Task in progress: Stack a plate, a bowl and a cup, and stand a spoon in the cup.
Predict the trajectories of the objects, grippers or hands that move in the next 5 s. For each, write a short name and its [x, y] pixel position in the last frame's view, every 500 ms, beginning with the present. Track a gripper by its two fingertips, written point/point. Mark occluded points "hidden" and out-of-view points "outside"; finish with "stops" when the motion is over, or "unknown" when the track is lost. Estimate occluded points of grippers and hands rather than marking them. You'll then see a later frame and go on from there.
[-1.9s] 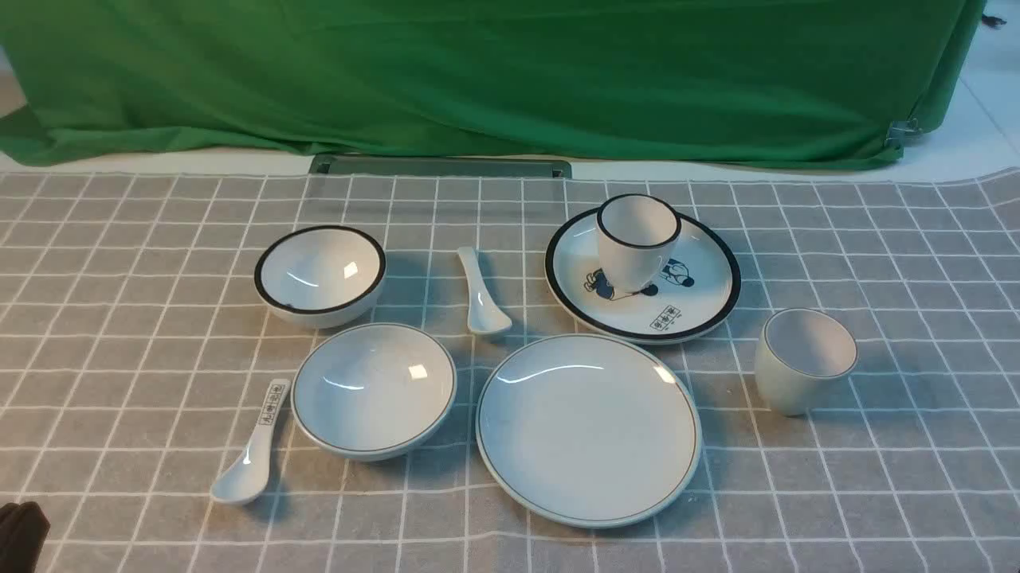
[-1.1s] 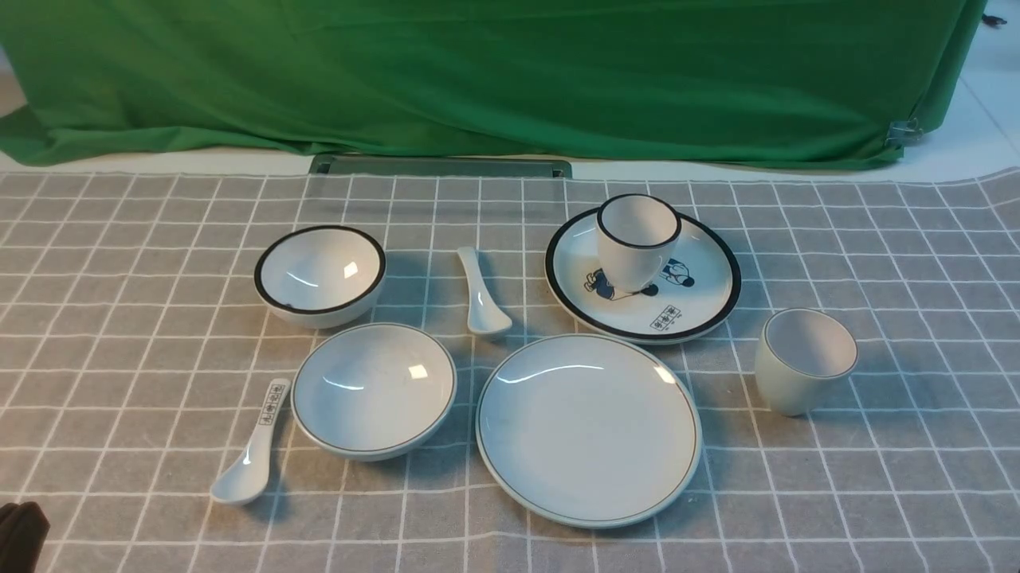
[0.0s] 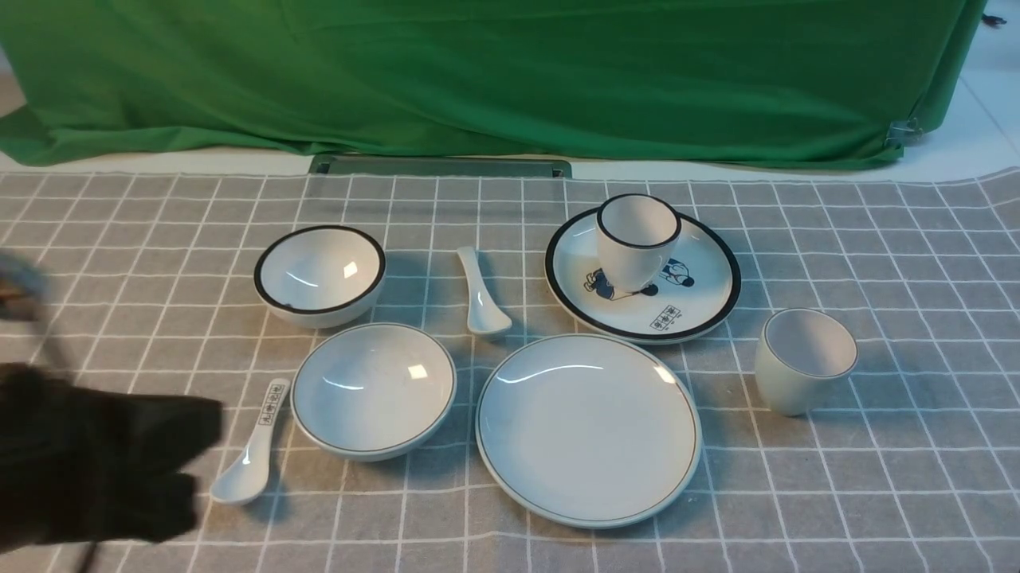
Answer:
white bowl with thin rim line: [373, 392] [373, 392] [373, 392] [372, 388] [372, 387] [515, 393] [572, 390] [579, 404] stops
white cup with thin rim line: [805, 361] [805, 361] [805, 361] [805, 361] [805, 361] [805, 361] [805, 361] [805, 361] [805, 361] [805, 361] [742, 336]
robot's left gripper: [156, 386]/[158, 387] [332, 459]/[333, 460] [376, 424]/[382, 434] [383, 407]/[398, 459] [397, 418]/[399, 426] [554, 440]/[554, 445] [610, 437]/[611, 442] [611, 429]/[621, 486] [543, 293]/[548, 299] [294, 413]/[295, 413] [263, 409]/[264, 411]
robot's right gripper: outside outside outside [981, 474]/[1006, 451] [983, 487]/[1008, 464] [990, 492]/[1015, 469] [993, 500]/[1017, 476] [965, 557]/[1012, 521] [824, 383]/[869, 358] [753, 365]/[791, 347] [741, 341]/[750, 336]

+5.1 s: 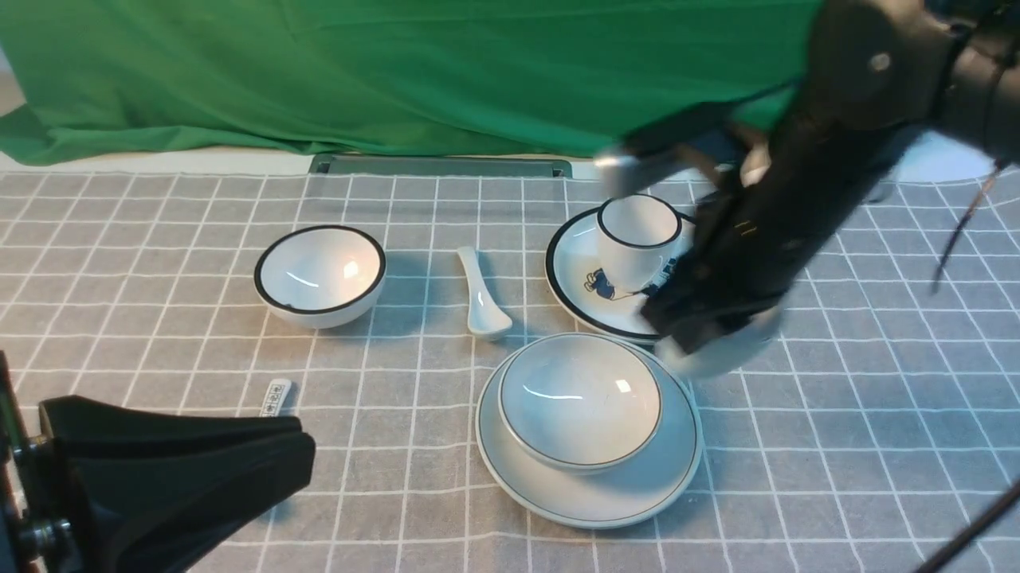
white cup with thin rim line: [727, 329] [606, 377] [596, 380] [585, 382] stops
plain white ceramic spoon: [483, 296] [483, 296] [483, 296] [483, 296] [483, 296] [485, 299] [489, 302] [494, 300] [498, 189] [508, 91] [535, 166]
robot's left gripper: [263, 408]/[264, 410] [263, 407]/[264, 409] [263, 418]/[264, 420] [256, 412]/[257, 414] [192, 387]/[194, 389] [190, 391]/[192, 393] [204, 412]/[205, 414] [204, 425]/[205, 427] [204, 426]/[205, 428] [204, 423]/[206, 425] [213, 384]/[215, 386]
robot's right gripper: [684, 337]/[692, 331] [556, 398]/[564, 391] [546, 411]/[569, 393] [493, 289]/[541, 263] [425, 270]/[467, 257] [439, 267]/[479, 258] [455, 290]/[486, 281] [462, 285]/[479, 279] [435, 132]/[455, 124] [490, 95]/[512, 81] [605, 191]/[629, 180]

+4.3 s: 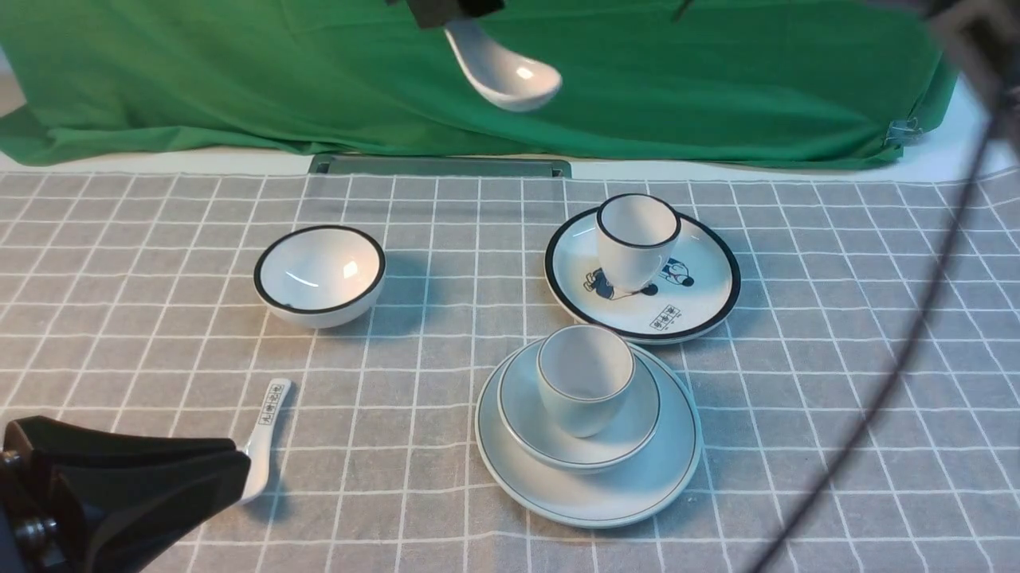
plain white ceramic spoon: [497, 61] [524, 136] [551, 211] [572, 275] [573, 298] [573, 321] [574, 334] stops
robot's left gripper: [203, 426]/[205, 428] [207, 409]/[209, 411] [215, 370]/[217, 372] [218, 374]/[220, 376] [218, 374]/[220, 376] [218, 374]/[220, 376] [161, 347]/[163, 349] [220, 529]/[222, 531] outside stops
robot's right gripper: [426, 6]/outside [559, 171]/[582, 158] [572, 238]/[595, 224] [552, 256]/[571, 247] [556, 283]/[574, 274] [545, 299]/[581, 281] [649, 349]/[671, 332] [873, 510]/[892, 497] [899, 505]/[920, 491] outside outside

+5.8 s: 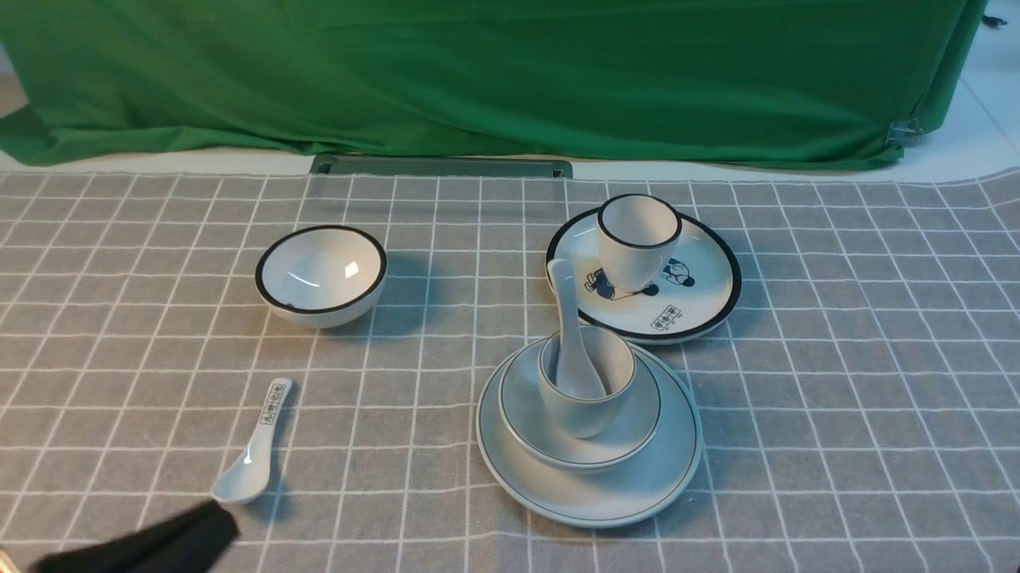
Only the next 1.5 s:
robot's left gripper: [228, 533]/[230, 535] [42, 513]/[44, 514] stops

